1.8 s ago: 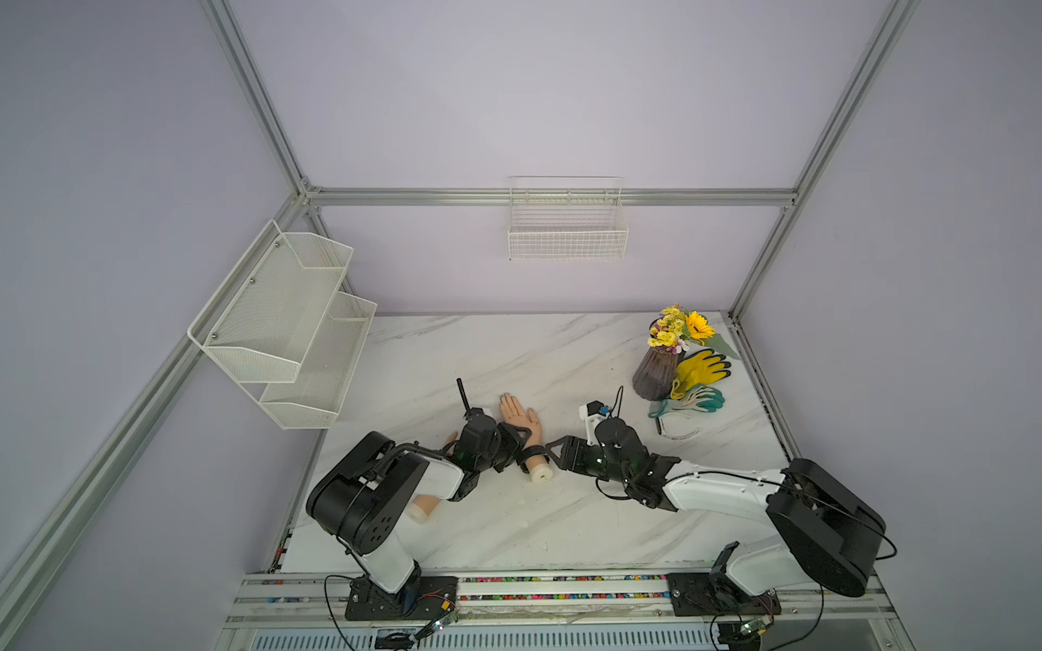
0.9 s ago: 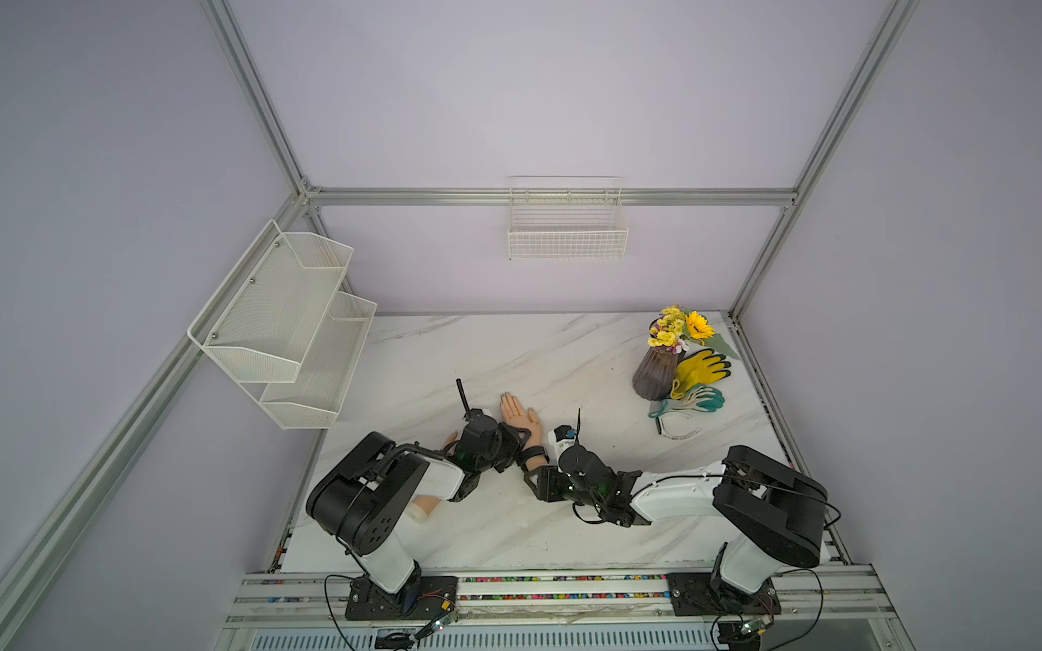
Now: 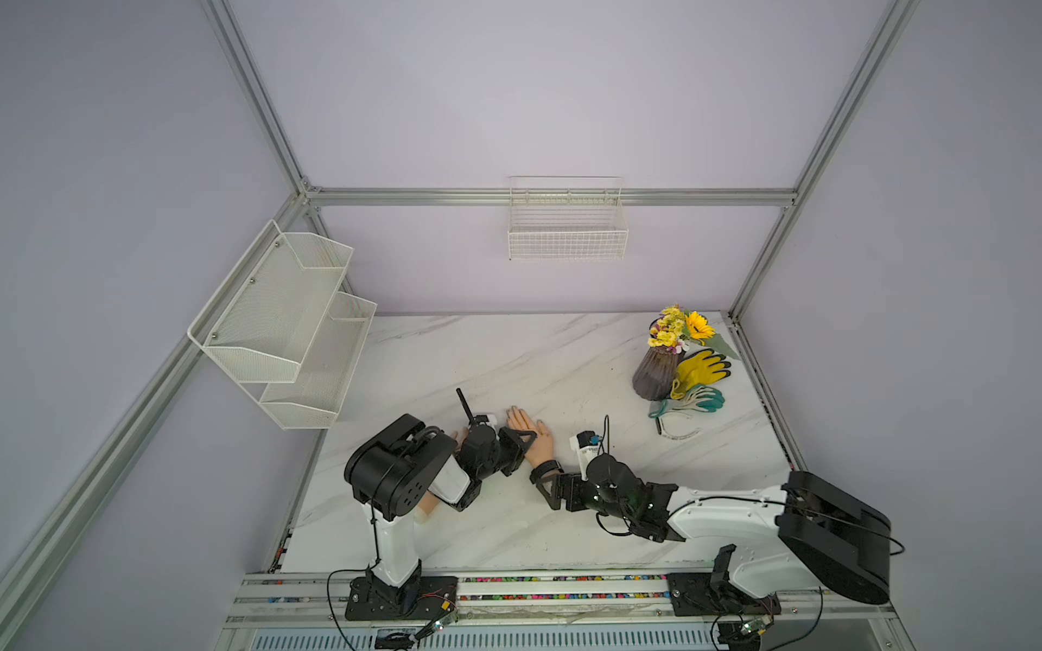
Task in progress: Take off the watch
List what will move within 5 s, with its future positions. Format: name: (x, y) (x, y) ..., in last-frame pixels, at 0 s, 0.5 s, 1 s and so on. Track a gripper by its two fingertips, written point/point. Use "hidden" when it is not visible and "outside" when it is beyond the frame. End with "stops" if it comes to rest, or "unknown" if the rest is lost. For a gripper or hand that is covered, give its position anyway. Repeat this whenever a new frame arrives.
black wristwatch: (544, 472) (536, 474) (530, 474) (529, 476) (527, 476) (526, 474) stops
robot's right gripper: (539, 482)/(567, 479) (536, 450)/(567, 441) (536, 456)/(552, 437) (543, 474)/(546, 452) (531, 480)/(531, 463) (521, 475)/(520, 462) (517, 473)/(516, 464) (537, 446)/(538, 438) (526, 466)/(526, 450) (526, 475)/(526, 454) (521, 484)/(520, 465)

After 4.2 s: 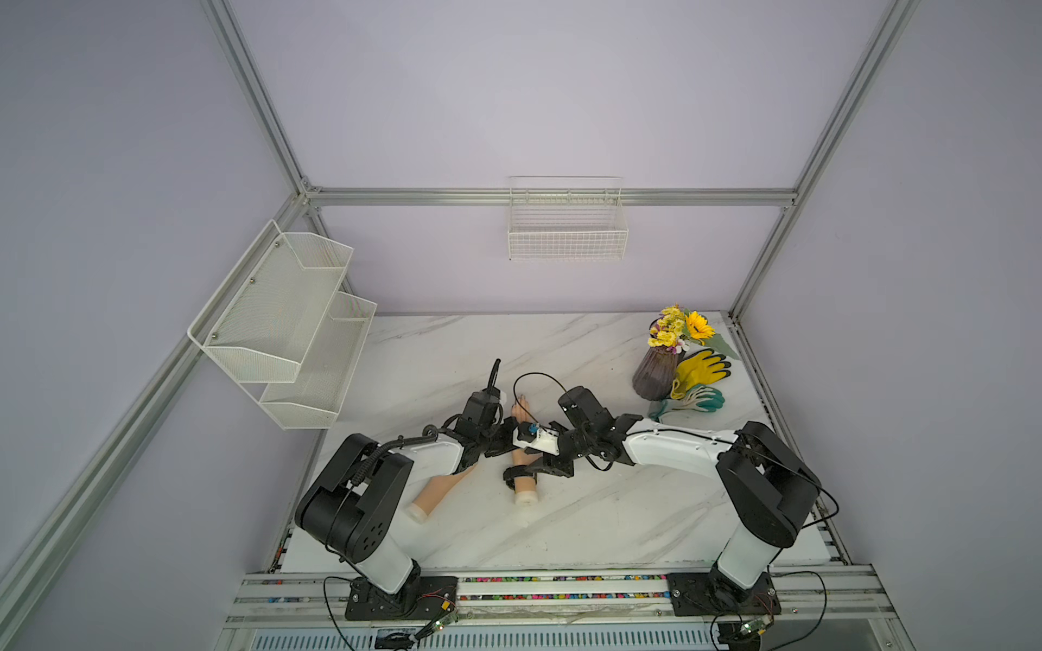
robot's left gripper: (523, 436)/(529, 434) (523, 436)/(528, 434) (522, 437)/(527, 435) (520, 437)/(525, 435) (522, 439)/(527, 437) (525, 438)/(530, 435) (509, 440)/(524, 432) (489, 408)/(520, 399) (470, 480)/(502, 465) (495, 467)/(510, 454) (510, 456)/(515, 452)
robot's right gripper: (526, 471)/(526, 454) (524, 477)/(524, 457) (519, 481)/(519, 467) (524, 474)/(525, 465) (534, 474)/(536, 466) (541, 471)/(545, 462) (543, 450)/(554, 428) (526, 450)/(544, 438) (513, 476)/(533, 468) (521, 479)/(541, 472) (526, 480)/(549, 473)

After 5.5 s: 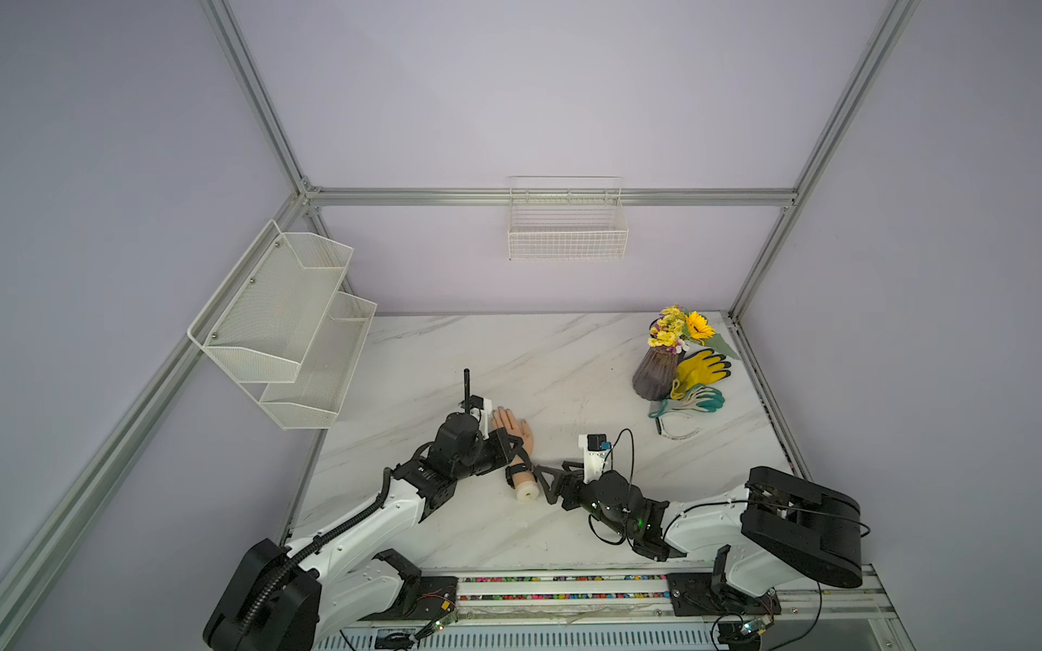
black wristwatch: (519, 472) (517, 472) (517, 471) (520, 467) (524, 463) (526, 461) (527, 463) (527, 464) (527, 465) (520, 468) (500, 480)
robot's left gripper: (521, 442)/(522, 442) (523, 441)/(523, 441) (509, 442)/(526, 438) (509, 452)/(529, 456) (524, 459)/(539, 465) (527, 461)/(534, 463) (511, 452)/(532, 458) (509, 405)/(537, 413) (528, 439)/(548, 452) (533, 456)/(542, 463) (525, 459)/(532, 462)
robot's right gripper: (536, 471)/(561, 466) (514, 455)/(528, 451) (529, 453)/(530, 452) (534, 447)/(535, 446) (530, 452)/(531, 451) (521, 451)/(525, 449) (542, 423)/(566, 418) (543, 439)/(567, 443) (558, 458)/(574, 461) (554, 465)/(570, 466) (526, 488)/(544, 485)

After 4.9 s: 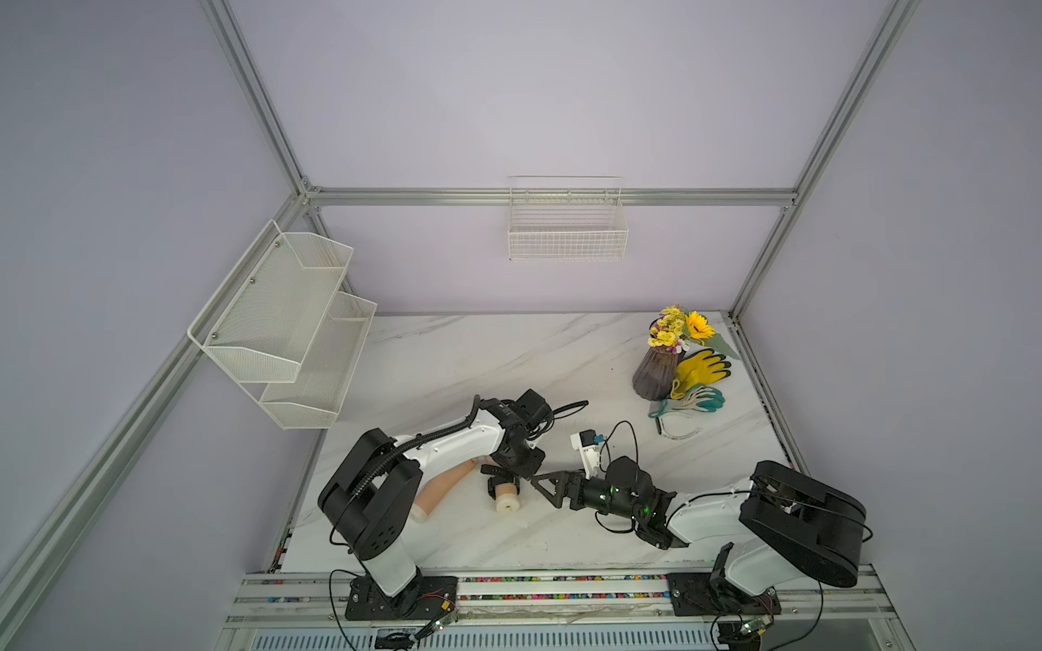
short mannequin hand: (505, 461) (502, 459) (500, 461) (498, 462) (495, 461) (492, 449) (501, 448) (511, 448) (519, 448) (526, 448) (532, 448)
black wristwatch: (502, 480) (493, 478) (490, 477) (486, 477) (481, 476) (479, 472) (497, 471) (515, 469) (529, 467) (535, 463) (542, 459)
robot's left gripper: (525, 468)/(528, 470) (505, 414)/(524, 419) (495, 424)/(514, 428) (493, 421)/(514, 425) (456, 419)/(495, 418) (430, 432)/(474, 422) (453, 431)/(495, 424) (473, 426)/(510, 424) (479, 433)/(516, 436) (486, 437)/(520, 443) (510, 445)/(538, 453)
robot's right gripper: (532, 482)/(549, 480) (490, 507)/(513, 501) (477, 502)/(504, 501) (495, 485)/(522, 496) (468, 486)/(503, 489) (465, 483)/(504, 492) (515, 489)/(551, 489) (523, 469)/(541, 460) (531, 477)/(551, 469) (533, 480)/(546, 476) (539, 474)/(554, 468)

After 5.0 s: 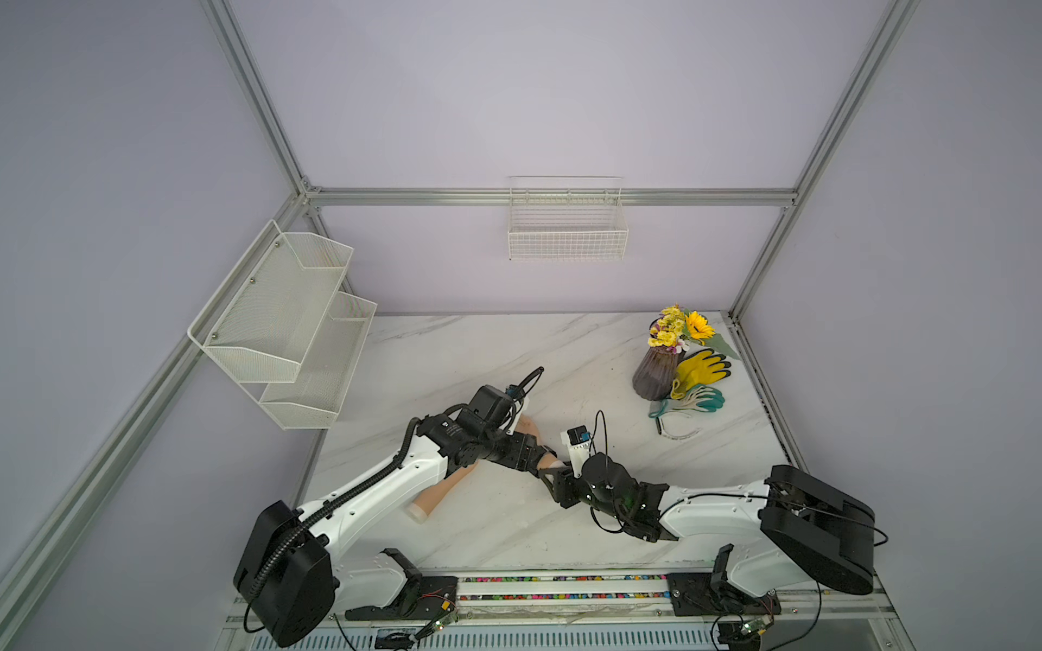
short mannequin hand: (532, 448) (526, 452) (523, 454) (522, 455) (520, 456) (514, 458) (501, 461) (491, 462) (486, 461) (496, 456) (528, 446)
black wristwatch: (542, 459) (538, 465) (536, 469) (536, 469) (537, 471) (532, 473) (522, 477) (514, 478) (510, 476) (517, 472) (541, 464)
long mannequin forearm: (451, 472) (451, 472) (451, 472) (449, 473) (446, 474) (444, 474) (439, 475) (436, 475) stops
robot's left gripper: (510, 445)/(538, 453) (526, 458)/(546, 462) (536, 456)/(546, 459) (541, 458)/(552, 462) (543, 461)/(553, 467) (542, 462)/(549, 466) (527, 466)/(535, 469) (515, 466)/(523, 468) (511, 461)/(519, 463) (509, 460)/(516, 461) (517, 431)/(543, 441)
robot's right gripper: (539, 474)/(554, 468) (541, 484)/(557, 473) (539, 487)/(555, 476) (539, 487)/(555, 476) (538, 489)/(554, 478) (539, 488)/(555, 478) (527, 488)/(542, 482) (519, 489)/(533, 486) (519, 483)/(533, 484) (520, 482)/(534, 484) (554, 463)/(570, 466)

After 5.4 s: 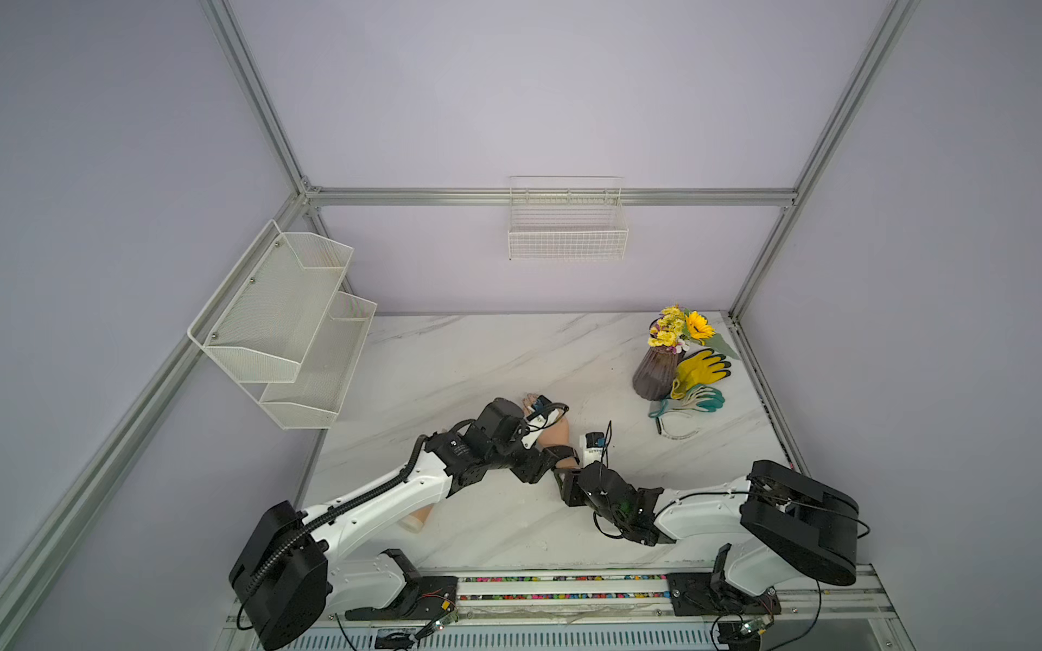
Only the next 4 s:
short mannequin hand: (554, 438) (550, 445) (550, 448) (548, 445) (543, 443) (549, 433) (552, 416) (542, 401) (536, 397)
black wristwatch: (560, 457) (557, 462) (559, 463) (558, 462) (553, 460) (558, 449) (559, 434) (555, 422) (556, 417)
robot's left gripper: (536, 442)/(557, 461) (549, 449)/(563, 464) (557, 455)/(565, 464) (557, 455)/(562, 460) (540, 455)/(544, 457) (540, 431)/(556, 442) (520, 425)/(545, 436) (495, 412)/(532, 421) (519, 408)/(549, 418)
robot's right gripper: (556, 473)/(572, 472) (552, 478)/(567, 475) (557, 478)/(572, 474) (559, 475)/(575, 473) (551, 472)/(566, 471) (556, 471)/(572, 468) (564, 433)/(581, 428) (548, 435)/(565, 425) (563, 429)/(577, 411)

